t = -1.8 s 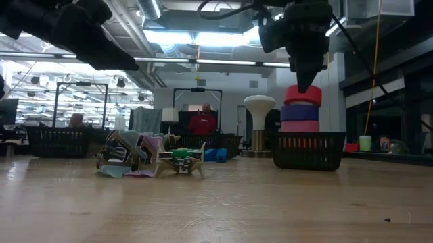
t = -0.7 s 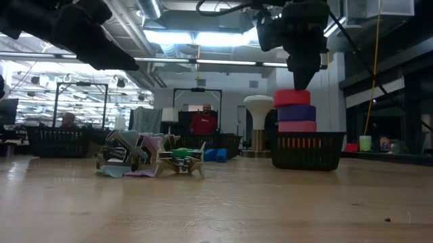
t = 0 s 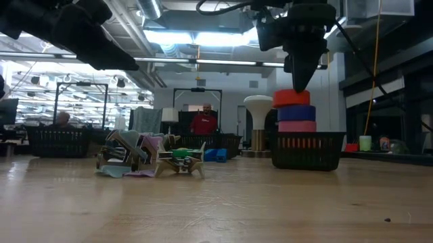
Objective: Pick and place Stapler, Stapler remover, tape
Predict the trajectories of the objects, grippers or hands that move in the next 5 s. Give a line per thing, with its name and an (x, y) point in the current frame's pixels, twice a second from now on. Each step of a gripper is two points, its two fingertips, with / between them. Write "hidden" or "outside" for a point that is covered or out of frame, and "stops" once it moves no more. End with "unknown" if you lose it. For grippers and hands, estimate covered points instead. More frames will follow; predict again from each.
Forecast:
red tape roll: (291, 99) (295, 99) (291, 89) (295, 92) (297, 98) (297, 99) (298, 99) (298, 99) (298, 99) (298, 99) hidden
robot's right gripper: (299, 83)/(298, 88) (298, 87)/(296, 90) (294, 78)/(294, 79) (298, 79)/(297, 80) (298, 86)/(297, 88) (302, 87)/(301, 91) (292, 57)/(291, 65) outside/(273, 16) outside/(262, 14) (266, 104)/(263, 102) (284, 142)/(284, 135)

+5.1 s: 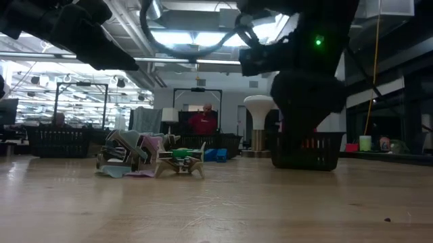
red tape roll: hidden (301, 103) (300, 111) stops
black plastic basket: (206, 146) (206, 146) (206, 146) (206, 146) (206, 146) (206, 146) (209, 146) (214, 146) (226, 144) (240, 139) (249, 149)
robot's right gripper: (284, 143)/(285, 136) (298, 146)/(300, 138) (307, 141)/(311, 133) (298, 125)/(302, 118) (250, 105)/(247, 99) (231, 124)/(227, 117) (229, 137)/(224, 129) (235, 142)/(230, 135) (239, 143)/(238, 141) (232, 119)/(231, 119) (259, 117)/(253, 118)

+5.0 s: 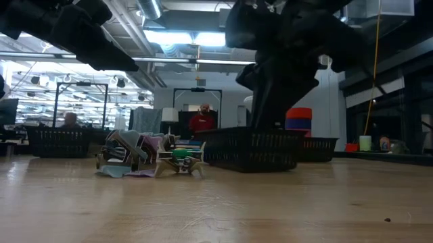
robot's right gripper: (259, 117)/(253, 118) (256, 114)/(251, 119) (209, 79)/(204, 87) (193, 64)/(185, 69) (193, 76)/(190, 76) (185, 70)/(183, 67) (133, 55)/(140, 55) (121, 84)/(129, 83) (164, 112)/(166, 109) (162, 126)/(163, 120) (162, 126)/(164, 119)

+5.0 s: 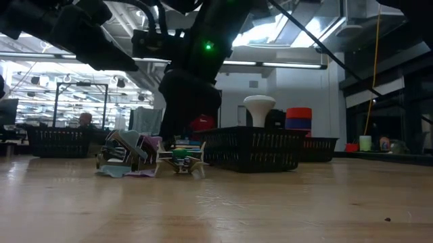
cream staple remover: (166, 150) (166, 150) (178, 134) (189, 118) (216, 99) (226, 125) (227, 137) hidden hidden hidden hidden
robot's right gripper: (162, 126)/(164, 119) (166, 137)/(167, 132) (166, 132)/(166, 132) (167, 103)/(167, 103) (208, 82)/(208, 82) (215, 115)/(215, 114) (216, 111)/(218, 108) (192, 99)/(197, 94) (158, 96)/(159, 92) (158, 119)/(159, 112) (157, 125)/(158, 120)

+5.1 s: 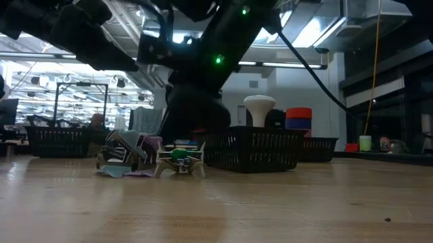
light blue staple remover: (134, 147) (134, 147) (134, 146) (137, 122) (144, 85) (191, 87) (234, 109) (245, 129) (248, 141) hidden hidden
robot's right gripper: (157, 132)/(158, 127) (152, 133)/(152, 129) (149, 131)/(149, 128) (147, 124)/(147, 123) (154, 68)/(154, 68) (210, 72)/(211, 72) (253, 96)/(253, 96) (259, 114)/(259, 114) (257, 123)/(257, 122) (255, 124)/(259, 122) (242, 119)/(249, 117)

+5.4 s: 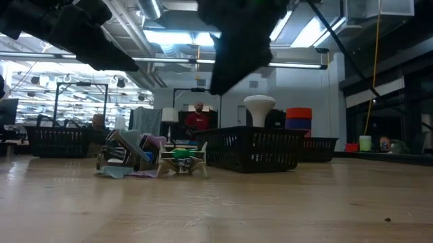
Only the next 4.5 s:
cream staple remover: (182, 161) (182, 161) (182, 161) (182, 161) (181, 161) (177, 159) (172, 160) (179, 160) (169, 145) (181, 107)
light blue staple remover: (120, 156) (120, 156) (120, 156) (120, 156) (120, 156) (117, 155) (113, 155) (112, 155) (109, 155) (105, 155)
robot's right gripper: (211, 81)/(218, 83) (173, 68)/(173, 71) (170, 90)/(169, 94) (197, 109)/(201, 117) (197, 131)/(210, 140) (192, 135)/(205, 143) (178, 128)/(191, 137) (193, 137)/(195, 139) (189, 132)/(189, 133) (176, 78)/(176, 78)

